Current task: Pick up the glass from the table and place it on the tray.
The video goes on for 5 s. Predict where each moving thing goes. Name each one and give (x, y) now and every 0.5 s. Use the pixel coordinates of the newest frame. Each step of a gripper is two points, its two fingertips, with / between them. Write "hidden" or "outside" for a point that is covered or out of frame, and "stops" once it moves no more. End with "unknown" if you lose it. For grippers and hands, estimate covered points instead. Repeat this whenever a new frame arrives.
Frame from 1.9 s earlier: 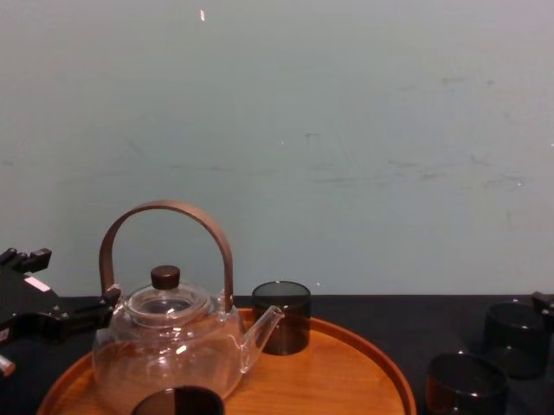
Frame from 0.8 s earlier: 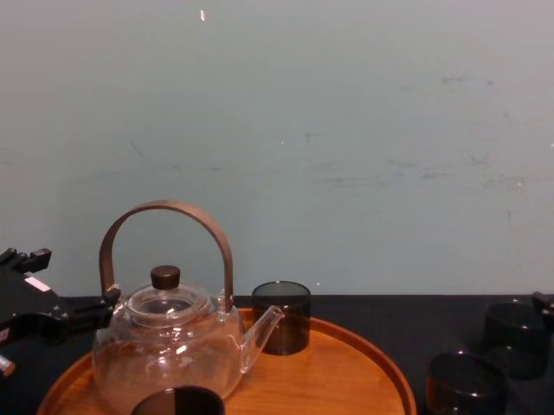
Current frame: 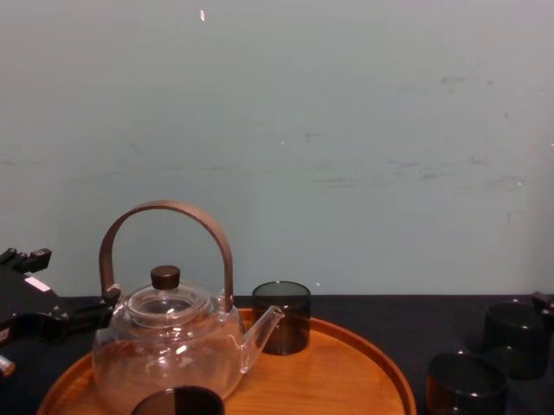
right gripper: (535, 301)/(552, 266) (535, 301)/(552, 266) (535, 301)/(552, 266) (530, 315)/(552, 278) (515, 355)/(552, 314) (485, 395)/(546, 353) (473, 398)/(533, 356) (461, 401)/(519, 358) (448, 403)/(505, 360) (434, 401)/(490, 358) (426, 399)/(480, 358)

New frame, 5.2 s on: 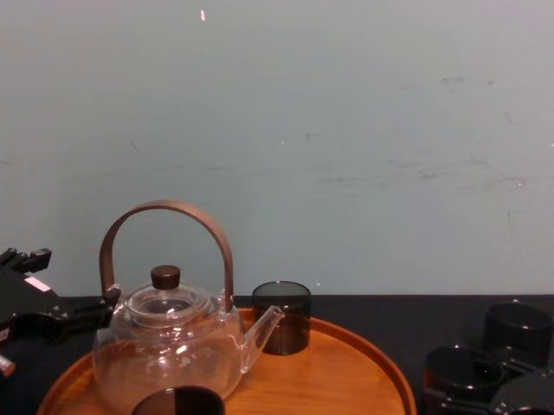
smoky glass cup: (462, 388) (463, 388) (457, 367) (392, 362) (333, 373) (298, 391) (291, 401) (285, 411) stops
right gripper: (426, 399)/(480, 359) (428, 399)/(480, 359) (421, 372)/(476, 334) (356, 372)/(409, 332) (296, 389)/(350, 344) (261, 409)/(315, 364) (254, 412)/(309, 378) (248, 413)/(303, 392) (257, 413)/(313, 392) (279, 413)/(337, 382) (327, 412)/(386, 370)

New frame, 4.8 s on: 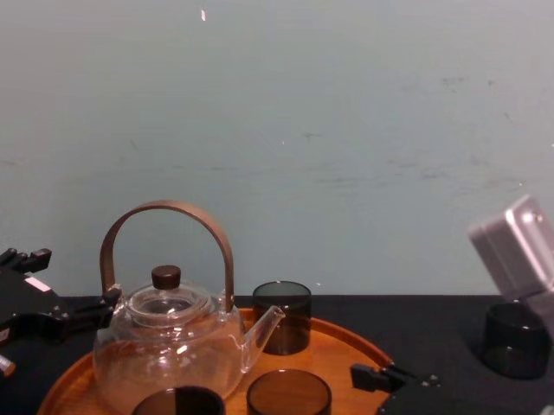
right gripper: (294, 413)/(354, 375) (376, 408)/(434, 363) (440, 411)/(494, 365) (475, 376)/(521, 336) (511, 341)/(549, 307) (514, 332)/(552, 299) (499, 324)/(552, 295) (488, 322)/(542, 302) (484, 322)/(538, 306) (483, 327)/(534, 310) (483, 328)/(532, 312)

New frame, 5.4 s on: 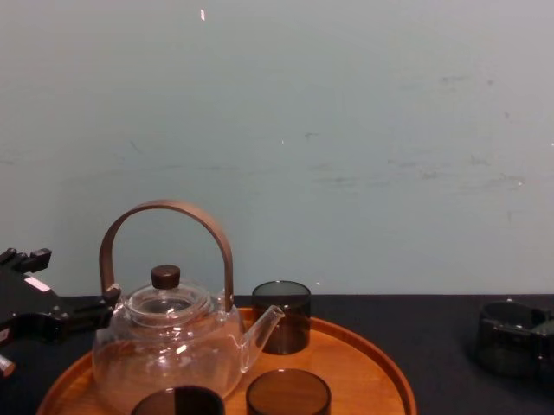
smoky glass cup: (510, 338) (495, 329) (439, 310) (402, 322) (364, 335) (341, 346) (340, 352) (338, 357) stops
right gripper: (482, 327)/(531, 312) (470, 317)/(518, 304) (421, 306)/(463, 284) (381, 320)/(424, 296) (342, 335)/(386, 308) (317, 346)/(362, 318) (313, 351)/(359, 323) (310, 353)/(356, 327) (308, 356)/(356, 329) (311, 355)/(363, 327) (331, 340)/(385, 313)

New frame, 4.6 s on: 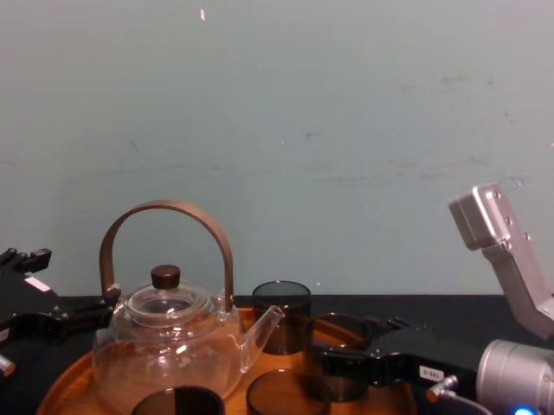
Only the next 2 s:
right gripper: (313, 353)/(365, 326) (336, 337)/(390, 310) (419, 310)/(475, 284) (503, 284)/(552, 264) (517, 283)/(552, 261)

